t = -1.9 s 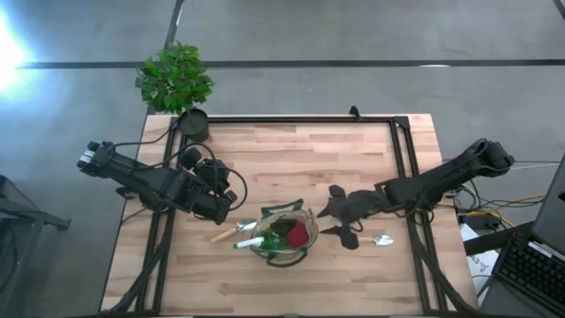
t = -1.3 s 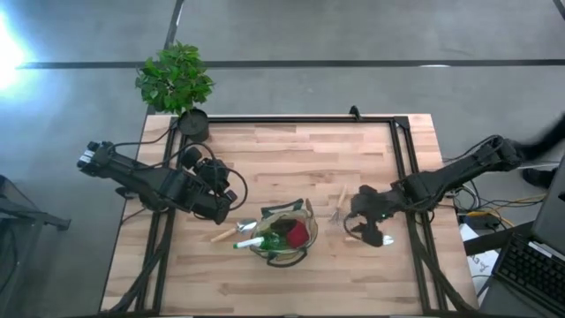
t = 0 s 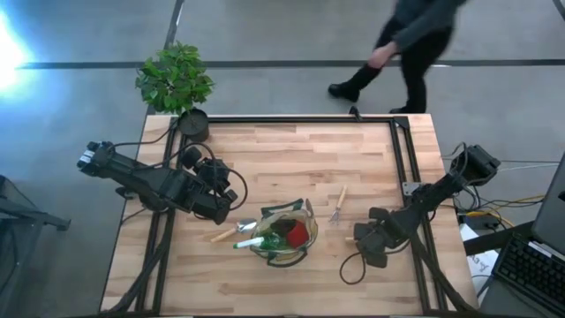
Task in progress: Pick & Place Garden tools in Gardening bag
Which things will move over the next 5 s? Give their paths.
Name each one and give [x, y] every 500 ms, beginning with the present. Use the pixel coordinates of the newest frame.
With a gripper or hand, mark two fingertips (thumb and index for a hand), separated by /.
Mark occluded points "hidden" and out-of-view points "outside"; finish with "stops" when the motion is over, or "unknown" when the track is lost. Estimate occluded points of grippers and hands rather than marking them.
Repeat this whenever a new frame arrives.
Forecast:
wooden-handled pointed trowel: [370, 239] [360, 226] [346, 190] [342, 179] [338, 168] [353, 193] [364, 215] [341, 201] [318, 205] [301, 207] [296, 211]
human hand on the right: [370, 60]/[371, 67] [345, 60]/[348, 67] [240, 50]/[242, 57] [162, 49]/[164, 56] [84, 48]/[87, 55] outside outside outside outside outside outside
robot's left gripper: [222, 160]/[229, 168] [222, 160]/[230, 169] [230, 164]/[238, 171] [254, 165]/[260, 173] [272, 149]/[277, 159] [281, 148]/[287, 158] [294, 164]/[295, 175] [300, 172]/[299, 184] [299, 193]/[294, 204] [295, 203]/[289, 214] [290, 212]/[282, 221]
robot's right gripper: [368, 243]/[368, 237] [357, 229]/[358, 227] [344, 192]/[344, 189] [340, 166]/[340, 165] [333, 169]/[334, 167] [338, 178]/[339, 175] [362, 222]/[361, 219] [330, 198]/[329, 194] [313, 204]/[311, 201] [301, 211]/[299, 208] [294, 215]/[292, 213]

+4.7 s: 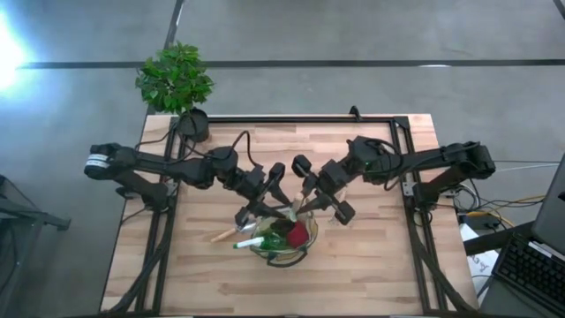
wooden-handled pointed trowel: [296, 208] [296, 213] [303, 224] [315, 219] [315, 223] [312, 227] stops
robot's left gripper: [293, 207]/[286, 218] [290, 212]/[281, 222] [288, 197]/[282, 208] [276, 166]/[276, 177] [272, 157]/[274, 167] stops
robot's right gripper: [297, 211]/[294, 209] [296, 217]/[294, 214] [308, 230]/[305, 228] [314, 221]/[314, 218] [317, 225]/[318, 223] [310, 228]/[310, 226] [312, 229]/[312, 227] [313, 233]/[313, 231] [308, 241]/[309, 233] [308, 243]/[310, 230] [318, 233]/[319, 220]

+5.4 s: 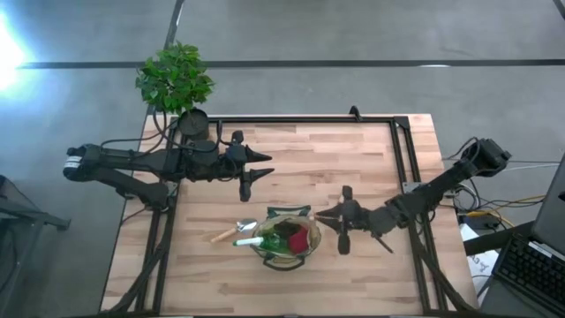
robot's left gripper: [271, 158]/[274, 169] [271, 158]/[273, 169] [271, 159]/[273, 169] [271, 159]/[273, 169] [262, 165]/[264, 175] [225, 195]/[228, 203] [235, 208]/[237, 216] [235, 214]/[237, 219] [238, 212]/[240, 218] [240, 219]/[242, 224] [241, 223]/[242, 226]
robot's right gripper: [315, 218]/[316, 215] [311, 218]/[311, 218] [311, 224]/[311, 224] [312, 224]/[312, 224] [362, 186]/[362, 186] [363, 193]/[363, 193] [360, 198]/[360, 198] stops

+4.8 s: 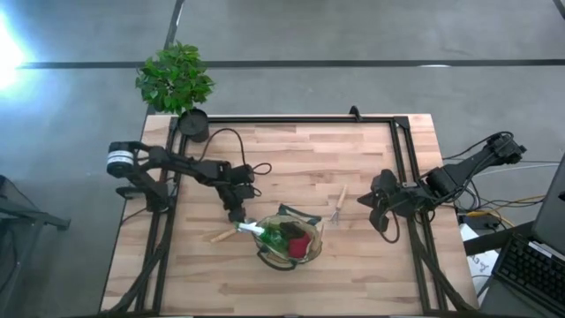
wooden-handled wide shovel: [234, 231] [232, 231] [227, 214] [230, 193] [243, 214] [258, 239] [269, 251] [270, 250] stops
robot's left gripper: [242, 220]/[243, 225] [241, 225]/[241, 225] [232, 209]/[232, 210] [234, 182]/[234, 182] [254, 201]/[254, 201] [272, 244]/[272, 244] [273, 258]/[273, 258] [273, 247]/[273, 247] [273, 244]/[273, 244] [278, 246]/[278, 246] [279, 246]/[278, 247]

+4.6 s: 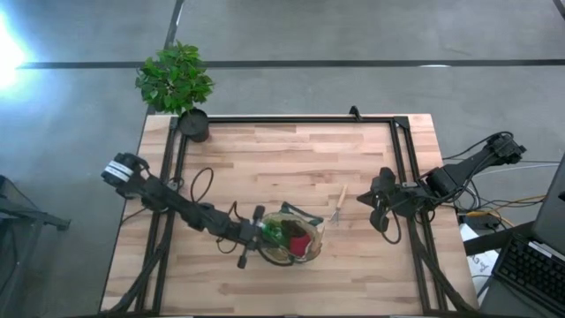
wooden-handled pointed trowel: [320, 237] [320, 237] [320, 237] [319, 236] [318, 236] [318, 235] [318, 234] [318, 234] [318, 234] [313, 241] [308, 247]
wooden-handled wide shovel: [272, 247] [273, 248] [273, 252] [275, 255] [277, 259] [278, 259] [278, 260] [279, 260] [279, 261] [272, 263] [264, 257]
robot's left gripper: [279, 247]/[279, 247] [278, 245]/[278, 247] [278, 236]/[276, 247] [273, 241]/[269, 251] [261, 225]/[258, 236] [240, 222]/[240, 226] [232, 228]/[232, 228] [228, 232]/[228, 232] [239, 251]/[239, 251] [245, 248]/[245, 249] [252, 233]/[252, 233]
robot's right gripper: [357, 199]/[357, 199] [357, 200]/[357, 200] [357, 200]/[357, 200] [357, 200]/[357, 200] [357, 200]/[357, 200] [348, 220]/[348, 219] [341, 226]/[341, 226] [332, 227]/[332, 227] [323, 224]/[323, 224] [313, 236]/[313, 236] [307, 247]/[307, 247]

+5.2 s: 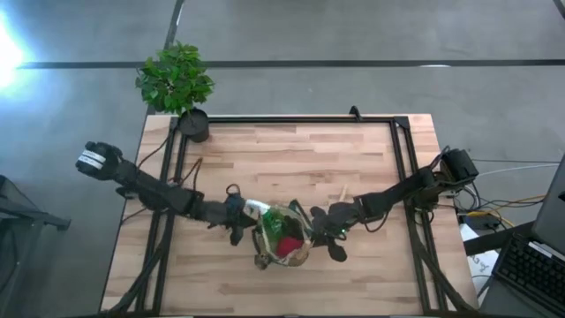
wooden-handled wide shovel: [261, 253] [259, 238] stops
wooden-handled hand rake: [339, 205] [339, 205] [339, 205] [339, 205] [339, 205] [339, 205] [340, 205] [344, 205] [351, 206] [344, 198] [332, 175]
green spray bottle: [266, 220] [273, 209] stops
robot's left gripper: [257, 223]/[257, 223] [265, 204]/[265, 204] [264, 198]/[264, 198] [246, 189]/[246, 189] [236, 176]/[236, 177] [236, 176]/[235, 176] [235, 176]/[235, 176] [236, 177]/[236, 177] [236, 177]/[236, 177] [236, 177]/[236, 177] [240, 179]/[240, 179]
robot's right gripper: [306, 247]/[306, 247] [305, 243]/[305, 243] [307, 240]/[307, 240] [325, 234]/[325, 234] [341, 204]/[341, 204] [343, 198]/[346, 195] [339, 196]/[349, 193] [340, 197]/[347, 195] [343, 196]/[345, 195] [332, 187]/[334, 186] [320, 170]/[321, 168]

